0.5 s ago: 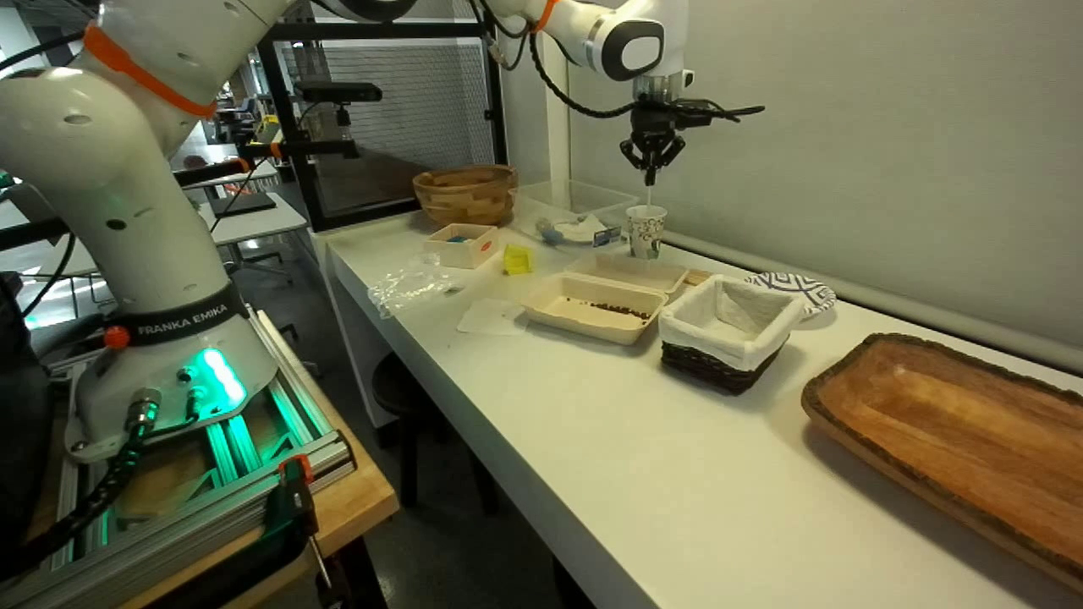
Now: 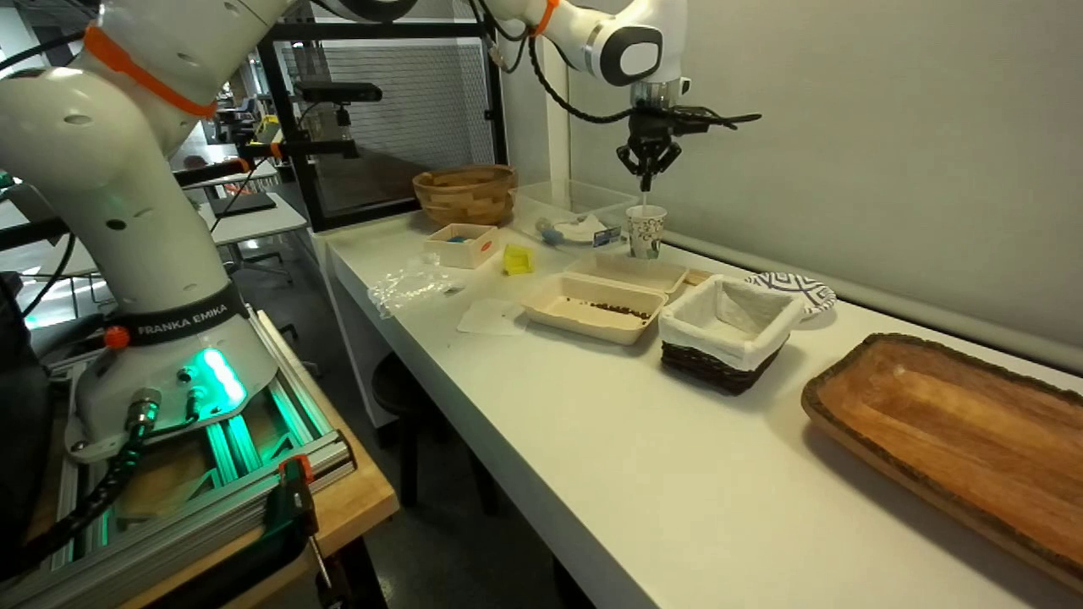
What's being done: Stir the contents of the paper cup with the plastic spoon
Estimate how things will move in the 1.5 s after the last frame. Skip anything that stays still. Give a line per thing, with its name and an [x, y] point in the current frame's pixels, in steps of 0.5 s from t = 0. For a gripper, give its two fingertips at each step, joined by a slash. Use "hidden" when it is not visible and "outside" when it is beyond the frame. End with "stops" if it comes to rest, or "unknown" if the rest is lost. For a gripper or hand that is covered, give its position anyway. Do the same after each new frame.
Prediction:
gripper: [647, 190]/[645, 190] [643, 200]/[641, 200] [653, 196]/[632, 198] [661, 163]/[619, 165]

